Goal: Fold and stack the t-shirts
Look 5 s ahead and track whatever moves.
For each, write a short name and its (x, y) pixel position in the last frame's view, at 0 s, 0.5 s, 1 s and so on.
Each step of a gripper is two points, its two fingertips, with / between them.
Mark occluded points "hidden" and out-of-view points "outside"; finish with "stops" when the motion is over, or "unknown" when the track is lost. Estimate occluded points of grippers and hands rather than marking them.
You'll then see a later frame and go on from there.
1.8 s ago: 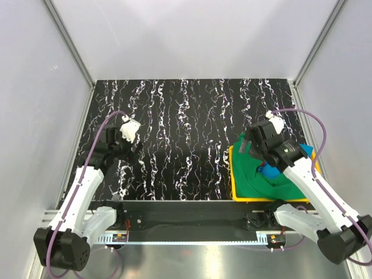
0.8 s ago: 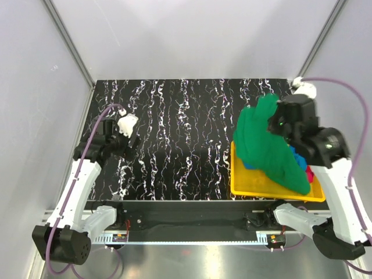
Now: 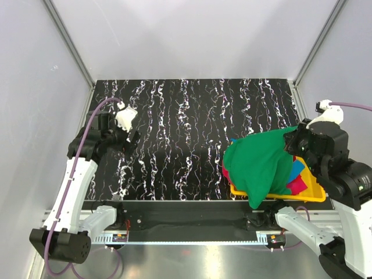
green t-shirt: (260, 163) (239, 122) (206, 105) (167, 138) (165, 158) stops
red t-shirt: hidden hidden (219, 144) (153, 148) (151, 148) (151, 148) (151, 148) (150, 148) stops
pink t-shirt: (269, 177) (258, 171) (248, 167) (240, 165) (237, 163) (237, 163) (245, 162) (256, 160) (255, 164) stops
blue t-shirt: (276, 163) (274, 155) (271, 150) (265, 151) (265, 152) (265, 152) (269, 152) (274, 151) (276, 149) stops
robot's left gripper: (119, 134)/(137, 145) (118, 130)/(137, 142) (111, 123)/(131, 133) (104, 120)/(125, 128) (115, 131)/(132, 139) (138, 144)/(147, 152) (137, 151)/(137, 151) (137, 136)/(137, 136) (143, 136)/(143, 136) (124, 154)/(135, 166) (116, 149)/(130, 158)
robot's right gripper: (287, 134)/(287, 134) (266, 107)/(266, 107) (224, 37)/(224, 37) (161, 105)/(161, 105) (176, 127)/(194, 124) (212, 158)/(229, 155) (222, 156)/(222, 156) (280, 136)/(280, 136) (259, 130)/(282, 136) (180, 112)/(193, 106) (157, 128)/(166, 118)

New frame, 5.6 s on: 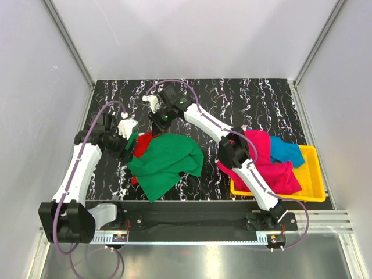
green t-shirt: (164, 160) (171, 148) (189, 132) (199, 130) (201, 130) (201, 130) (201, 130) (201, 130) (201, 130) (199, 122) (162, 86)
red t-shirt: (148, 150) (173, 122) (221, 85) (260, 119) (279, 156) (275, 163) (278, 166) stops
robot's left gripper: (117, 150)/(131, 159) (117, 148)/(133, 159) (131, 138)/(144, 152) (141, 137)/(153, 152) (142, 136)/(154, 151) (141, 133)/(154, 147) (154, 104)/(169, 115) (165, 109)/(175, 115) (167, 121)/(169, 122) (160, 115)/(169, 121) (104, 90)/(125, 97)
robot's right gripper: (153, 135)/(154, 134) (156, 115)/(156, 115) (254, 43)/(254, 43) (316, 51)/(316, 51) (300, 78)/(300, 78) (282, 124)/(306, 134) (225, 97)/(246, 99) (210, 105)/(220, 105) (192, 104)/(202, 106) (193, 106)/(193, 106) (148, 53)/(148, 53)

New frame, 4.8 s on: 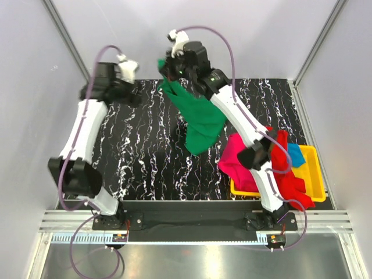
green t-shirt: (198, 114) (143, 91) (163, 151) (165, 156) (166, 157) (158, 129) (153, 92) (163, 96) (166, 123) (170, 129) (170, 129)
robot's left gripper: (124, 94)/(141, 101) (98, 92)/(120, 100) (116, 118)/(134, 124) (145, 111)/(158, 118) (158, 126)/(171, 133) (166, 129)/(166, 129) (87, 43)/(87, 43) (133, 118)/(133, 118) (151, 175)/(151, 176) (141, 126)/(153, 140) (107, 100)/(125, 106)
robot's right gripper: (161, 70)/(161, 70) (163, 48)/(163, 48) (162, 105)/(162, 105) (179, 120)/(179, 120) (193, 132)/(193, 132) (198, 127)/(198, 127) (184, 38)/(184, 38) (196, 104)/(196, 104) (205, 145)/(211, 146) (214, 101)/(227, 103) (217, 113)/(230, 114)

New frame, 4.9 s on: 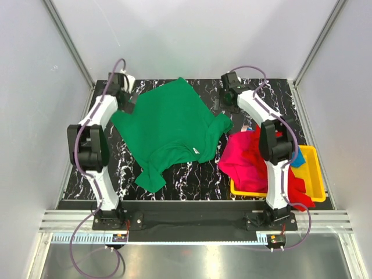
green t-shirt: (170, 129) (169, 129) (167, 128) (161, 126) (158, 127) (157, 128) (157, 128) (155, 129) (149, 133) (140, 117) (136, 93)
robot's left gripper: (110, 104)/(128, 111) (105, 110)/(122, 115) (115, 117)/(115, 117) (107, 132)/(107, 132) (106, 152)/(110, 153) (90, 150)/(103, 151) (95, 151)/(102, 152) (101, 152)/(101, 152) (81, 140)/(81, 140) (67, 72)/(67, 72) (59, 73)/(59, 73)
robot's right gripper: (218, 110)/(231, 112) (215, 122)/(224, 123) (215, 123)/(215, 123) (197, 89)/(197, 89) (205, 92)/(216, 94) (193, 149)/(202, 147) (191, 170)/(200, 167) (195, 168)/(195, 168) (212, 146)/(212, 146) (199, 55)/(199, 55) (216, 42)/(216, 42)

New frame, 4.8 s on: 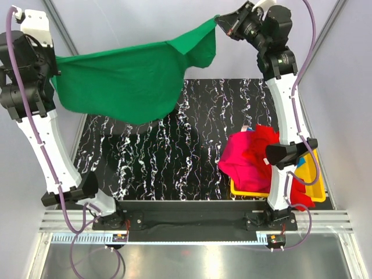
green t-shirt: (131, 78) (147, 122) (157, 152) (156, 160) (155, 162) (155, 162) (155, 162) (162, 151) (165, 144) stops
robot's left gripper: (45, 57)/(45, 57) (85, 136)/(85, 136) (94, 206)/(94, 206) (80, 200)/(97, 208) (61, 153)/(78, 156) (66, 151)/(83, 153) (84, 153)/(84, 153) (86, 120)/(86, 120) (95, 127)/(107, 129) (98, 126)/(109, 128) (109, 131)/(111, 131)
robot's right gripper: (216, 19)/(216, 19) (221, 126)/(221, 126) (220, 177)/(220, 177) (214, 183)/(225, 185) (183, 117)/(194, 115) (186, 113)/(196, 111) (191, 118)/(192, 118) (205, 109)/(205, 109) (209, 105)/(209, 105) stops

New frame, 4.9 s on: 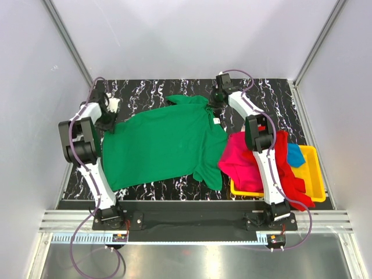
green t-shirt: (165, 144) (159, 137) (156, 133) (156, 133) (156, 133) (155, 133) (154, 133) (153, 132) (157, 109) (135, 72) (158, 117)
robot's left gripper: (107, 131)/(113, 132) (101, 117)/(101, 117) (89, 110)/(106, 114) (78, 150)/(93, 158) (77, 150)/(91, 160) (81, 154)/(85, 156) (79, 155)/(79, 155) (66, 138)/(66, 138) (72, 104)/(72, 104) (36, 43)/(36, 43) (73, 124)/(73, 124)
robot's right gripper: (208, 106)/(208, 106) (207, 107)/(207, 107) (201, 97)/(209, 100) (189, 138)/(197, 136) (189, 176)/(200, 176) (190, 177)/(191, 177) (197, 169)/(197, 169) (212, 145)/(212, 145) (203, 66)/(203, 66) (222, 22)/(222, 22) (220, 115)/(220, 115)

